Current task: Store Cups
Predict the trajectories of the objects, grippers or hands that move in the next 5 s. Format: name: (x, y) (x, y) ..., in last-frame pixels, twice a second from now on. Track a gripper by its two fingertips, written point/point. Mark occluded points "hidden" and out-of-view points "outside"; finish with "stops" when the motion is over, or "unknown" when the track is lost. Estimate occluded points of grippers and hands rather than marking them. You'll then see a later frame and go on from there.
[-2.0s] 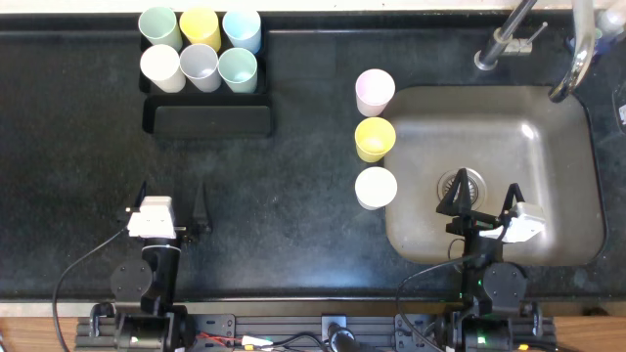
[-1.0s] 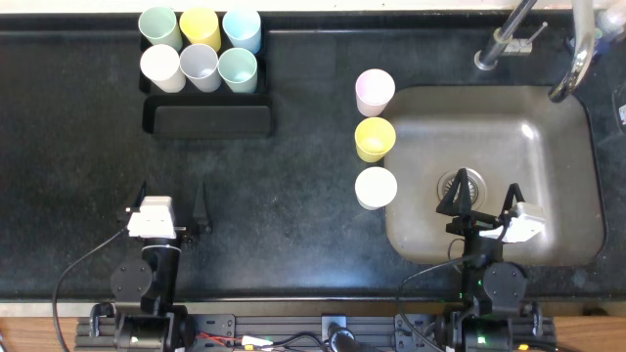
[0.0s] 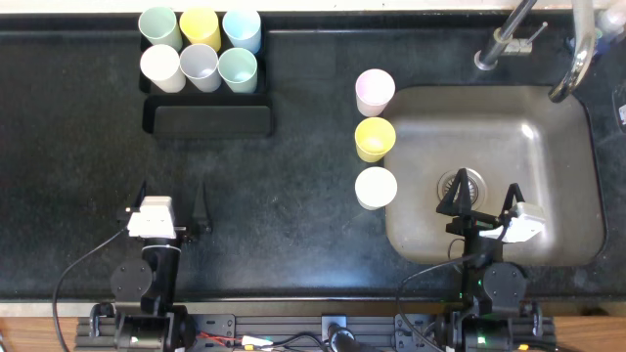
pink cup: (375, 92) (375, 92) (375, 92) (375, 92) (375, 92) (375, 92) (375, 92) (311, 67) (248, 43) (191, 34) (157, 87)
left gripper: (145, 181)/(202, 181) (145, 181)/(202, 181) (163, 88)/(222, 100) (227, 47)/(283, 65) (344, 65)/(389, 82) (327, 71)/(368, 83) (332, 77)/(370, 88) (274, 55)/(301, 63) (216, 32)/(231, 38) (165, 24)/(170, 29) (137, 77)/(142, 81)

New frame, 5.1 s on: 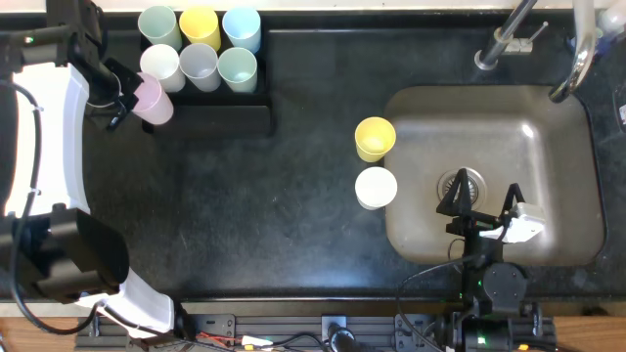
left gripper: (131, 87)/(136, 92) (134, 83)/(139, 88) (138, 92)/(143, 97) (140, 94)/(145, 99) (142, 94)/(148, 99) (136, 90)/(152, 99) (177, 92)/(210, 111) (319, 118)/(358, 145) (333, 126)/(368, 149) (347, 136)/(361, 146) (354, 138)/(359, 143)

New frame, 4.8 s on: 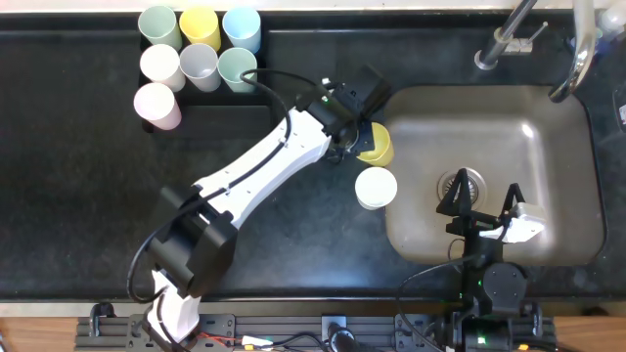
yellow cup: (373, 144) (375, 143) (358, 123) (255, 92) (202, 85) (198, 95) (201, 97) (201, 99) (202, 106) stops
left gripper: (353, 139)/(358, 144) (355, 137)/(360, 142) (337, 116)/(342, 121) (233, 85)/(238, 89) (181, 77)/(187, 81) (179, 87)/(185, 91) (182, 89)/(188, 93) (182, 91)/(188, 95) (181, 94)/(192, 99) (170, 86)/(194, 95) (159, 78)/(197, 91)

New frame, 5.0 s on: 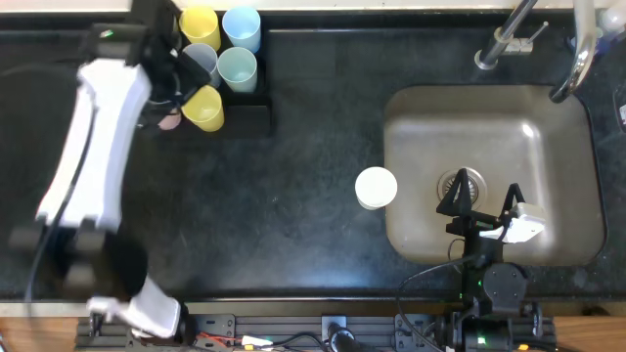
left gripper: (159, 78)/(197, 91) (113, 182)/(173, 189) (139, 169)/(202, 172) (156, 179)/(213, 183) stops
right gripper: (463, 168)/(515, 184) (463, 168)/(515, 184) (463, 168)/(515, 184) (463, 168)/(515, 184) (463, 168)/(515, 184) (463, 168)/(515, 184) (481, 167)/(541, 188) (426, 199)/(482, 194) (390, 199)/(434, 180) (386, 194)/(422, 175) (388, 189)/(417, 173)

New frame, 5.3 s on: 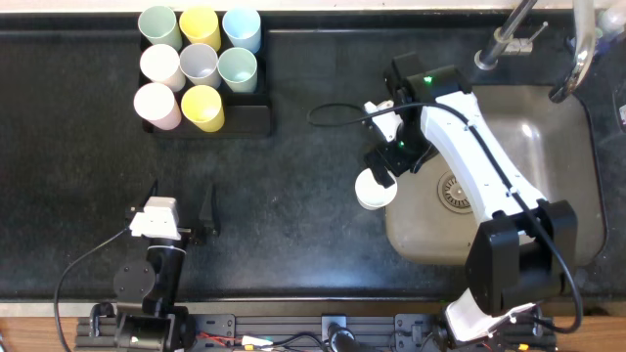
white cup: (376, 188) (370, 184) (356, 175) (291, 113) (258, 89) (255, 100) (254, 108) (254, 112) (250, 109) stops
right gripper: (388, 187)/(414, 172) (385, 186)/(392, 181) (372, 177)/(378, 173) (307, 119)/(313, 115) (273, 96)/(279, 92) (269, 107)/(274, 103) (266, 115)/(272, 111) (266, 119)/(272, 115) (261, 123)/(281, 110) (259, 122)/(287, 104) (313, 101)/(358, 83)

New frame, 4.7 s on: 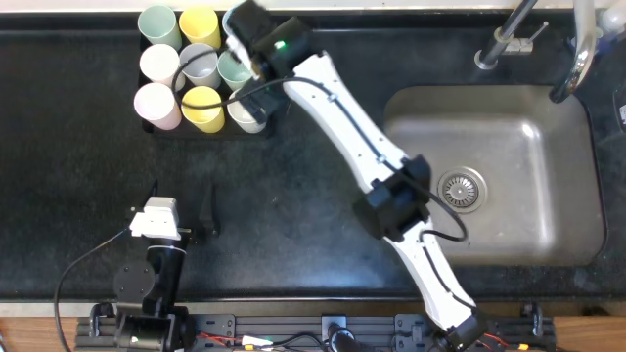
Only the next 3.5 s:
right gripper: (259, 120)/(290, 102) (348, 88)/(404, 71) (398, 107)/(458, 99) (438, 138)/(498, 141) (469, 163)/(528, 175) (463, 165)/(520, 177) (456, 168)/(511, 179) (452, 169)/(506, 180)

